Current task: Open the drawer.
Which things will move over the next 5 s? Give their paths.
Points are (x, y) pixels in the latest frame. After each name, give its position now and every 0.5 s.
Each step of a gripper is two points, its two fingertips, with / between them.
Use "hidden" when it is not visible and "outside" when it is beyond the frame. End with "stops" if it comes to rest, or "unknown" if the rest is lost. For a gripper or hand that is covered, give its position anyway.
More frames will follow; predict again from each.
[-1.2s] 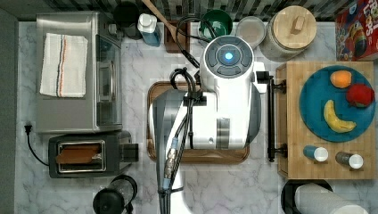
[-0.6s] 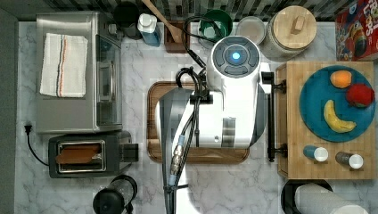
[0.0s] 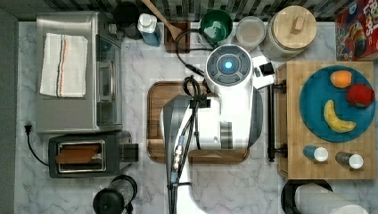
gripper: (248, 101)/(220, 92) (257, 109)/(228, 110) (271, 108)/(244, 112) (299, 105)/(270, 108) (300, 103)/(271, 107) (293, 98)/(265, 102) (290, 103)/(264, 106) (285, 113)/(260, 114) (283, 115)/(258, 116) (283, 111)/(259, 114) (279, 111)/(255, 113)

